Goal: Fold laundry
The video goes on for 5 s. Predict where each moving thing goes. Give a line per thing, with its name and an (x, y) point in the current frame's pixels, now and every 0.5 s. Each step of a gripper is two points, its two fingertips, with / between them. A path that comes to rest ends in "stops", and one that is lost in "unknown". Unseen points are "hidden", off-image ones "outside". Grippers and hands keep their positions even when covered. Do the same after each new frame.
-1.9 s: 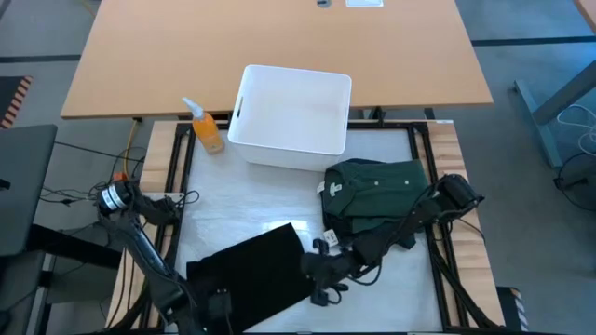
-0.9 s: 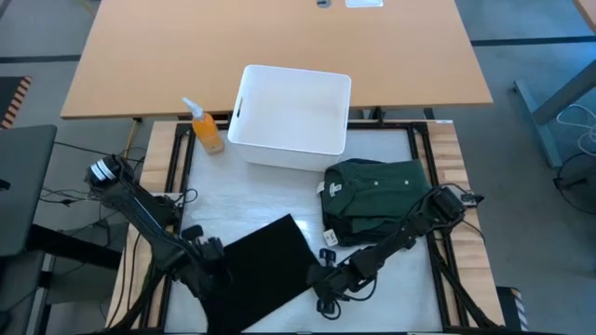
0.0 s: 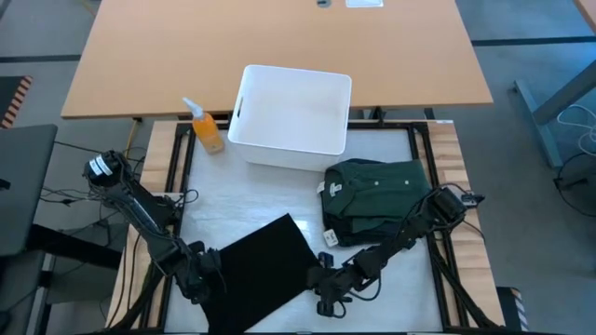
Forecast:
black cloth: (255, 274) (253, 271) (253, 271) (253, 271) (253, 271) (254, 271) (260, 271) (268, 271) (273, 271) stops
robot's left gripper: (208, 275)/(208, 275) (209, 257)/(209, 257) (235, 252)/(235, 253) (247, 252)/(248, 260) (248, 251)/(249, 259) (249, 253)/(250, 261) (248, 254)/(249, 262) (248, 255)/(249, 263) (242, 260)/(243, 267) (244, 254)/(245, 262) (248, 252)/(249, 260)
robot's right gripper: (306, 290)/(306, 289) (317, 293)/(317, 292) (312, 255)/(315, 250) (306, 241)/(316, 231) (302, 246)/(311, 236) (294, 253)/(303, 244) (305, 253)/(306, 251) (322, 246)/(326, 241) (325, 263)/(334, 251) (331, 274)/(341, 264) (338, 297)/(347, 283)

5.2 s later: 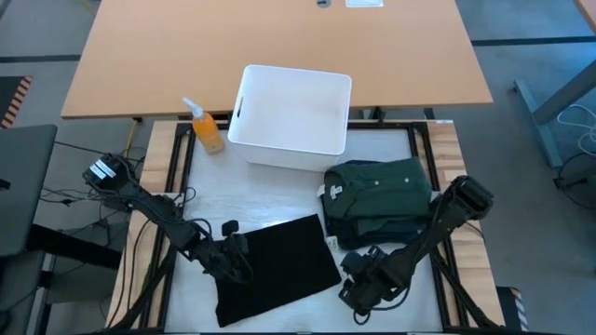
black cloth: (276, 269) (275, 269) (275, 280) (273, 283) (262, 275) (260, 274) (261, 276) (275, 274) (291, 271) (308, 268) (311, 266)
robot's left gripper: (252, 249)/(252, 257) (281, 256)/(281, 265) (294, 283)/(293, 291) (289, 286)/(287, 294) (283, 272)/(282, 278) (277, 268)/(277, 272) (270, 268)/(270, 272) (307, 270)/(308, 274) (305, 260)/(305, 264) (296, 272)/(296, 276) (301, 264)/(301, 268)
robot's right gripper: (345, 282)/(355, 269) (343, 272)/(353, 259) (335, 273)/(345, 263) (330, 275)/(340, 265) (317, 274)/(327, 264) (306, 261)/(316, 252) (305, 265)/(306, 264) (312, 266)/(312, 265) (324, 266)/(324, 264) (321, 263)/(321, 261) (308, 268)/(309, 266)

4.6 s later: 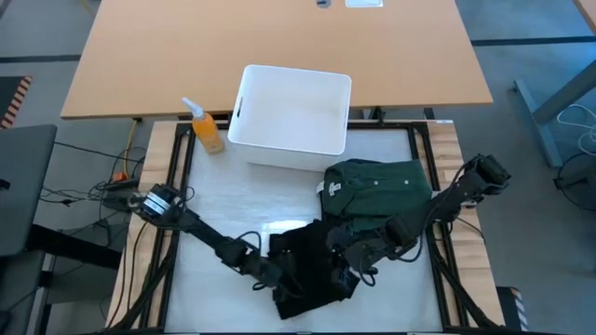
black cloth: (311, 267) (310, 266) (309, 265) (308, 265) (305, 266) (295, 271) (293, 272) (293, 272) (296, 270) (312, 259) (328, 248)
robot's left gripper: (299, 268)/(299, 272) (295, 262)/(294, 266) (276, 265)/(276, 270) (276, 265)/(276, 269) (276, 262)/(276, 266) (277, 261)/(277, 265) (266, 247)/(266, 252) (275, 253)/(275, 259) (275, 252)/(276, 259) (272, 254)/(274, 261) (261, 246)/(263, 252)
robot's right gripper: (319, 264)/(319, 262) (307, 268)/(308, 266) (300, 267)/(301, 265) (291, 277)/(294, 265) (302, 287)/(305, 274) (275, 292)/(277, 278) (292, 276)/(297, 262) (313, 270)/(323, 261) (317, 272)/(329, 264) (298, 268)/(305, 261) (313, 262)/(315, 259)

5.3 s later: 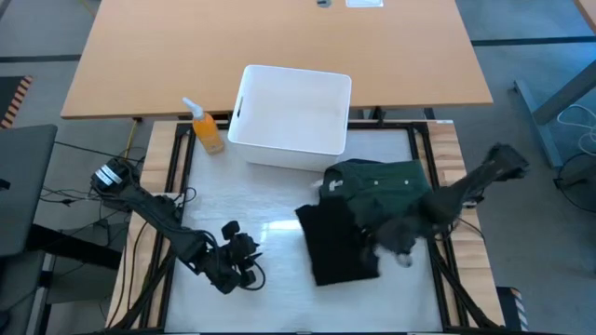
black cloth: (337, 242) (365, 209) (378, 207) (386, 214) (395, 220) (390, 203) (387, 181) (384, 175) (384, 179) (378, 197) (336, 234)
green polo shirt: (378, 195) (378, 195) (378, 195) (378, 195) (378, 195) (378, 195) (378, 195) (378, 195) (378, 196) (372, 206) (334, 242)
dark folded garment with white tag: (371, 207) (371, 207) (371, 207) (371, 207) (371, 207) (371, 207) (371, 207) (371, 207) (370, 207) (365, 217) (329, 253)
robot's left gripper: (260, 246)/(262, 252) (261, 246)/(264, 253) (262, 245)/(264, 251) (264, 239)/(267, 246) (267, 233)/(270, 240) (272, 230)/(275, 236) (275, 226)/(278, 232) (275, 226)/(278, 232) (286, 208)/(288, 215) (300, 187)/(302, 194) (290, 206)/(291, 213)
robot's right gripper: (342, 239)/(343, 235) (380, 199)/(380, 195) (392, 203)/(389, 198) (385, 177)/(383, 173) (404, 198)/(401, 194) (396, 196)/(393, 192) (379, 164)/(376, 160) (393, 172)/(382, 154) (382, 181)/(381, 162) (375, 216)/(374, 199) (331, 254)/(332, 236)

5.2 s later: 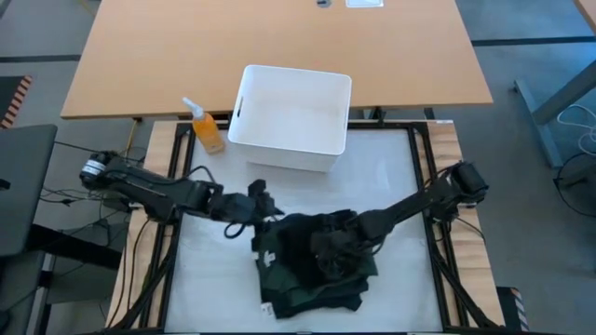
robot's left gripper: (285, 214)/(285, 222) (294, 254)/(294, 262) (285, 255)/(285, 263) (273, 255)/(272, 263) (290, 225)/(291, 233) (285, 222)/(285, 230) (258, 224)/(260, 229) (247, 260)/(250, 263) (255, 279)/(257, 282) (262, 277)/(268, 282) (269, 269)/(276, 275)
robot's right gripper: (317, 264)/(316, 245) (330, 275)/(327, 252) (345, 283)/(347, 263) (350, 296)/(349, 274) (310, 292)/(310, 270) (304, 302)/(304, 280) (350, 257)/(354, 237) (375, 233)/(384, 227) (370, 255)/(379, 252) (345, 274)/(352, 270) (325, 280)/(332, 272)

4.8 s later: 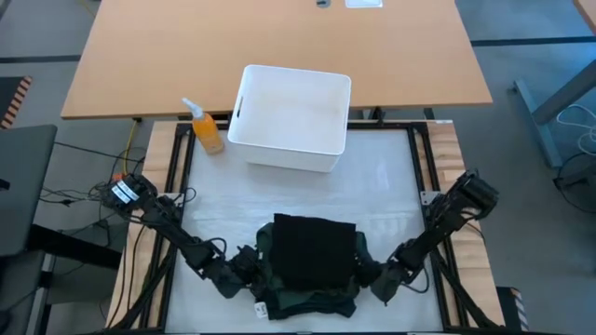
black cloth: (313, 252) (313, 248) (314, 244) (315, 247) (312, 251) (313, 234) (305, 180) (298, 120) (292, 72) (295, 80) (295, 89)
green polo shirt: (312, 262) (311, 258) (310, 255) (310, 256) (309, 257) (308, 242) (300, 186) (292, 129) (288, 84) (292, 92) (293, 100)
dark folded garment with white tag: (310, 273) (310, 269) (309, 265) (309, 265) (309, 262) (308, 246) (300, 190) (293, 134) (289, 91) (293, 98) (294, 105)
robot's left gripper: (268, 272)/(275, 278) (275, 270)/(278, 272) (278, 268)/(279, 269) (279, 266)/(279, 266) (284, 268)/(285, 269) (285, 254)/(285, 255) (279, 207)/(280, 208) (266, 139)/(266, 140) (272, 99)/(272, 100) (272, 108)/(273, 109) (256, 101)/(259, 105)
robot's right gripper: (330, 280)/(337, 273) (325, 275)/(330, 269) (319, 279)/(321, 275) (319, 279)/(320, 274) (317, 278)/(319, 272) (318, 260)/(320, 254) (311, 212)/(314, 206) (305, 135)/(307, 130) (301, 100)/(304, 97) (305, 110)/(308, 107) (313, 119)/(320, 111)

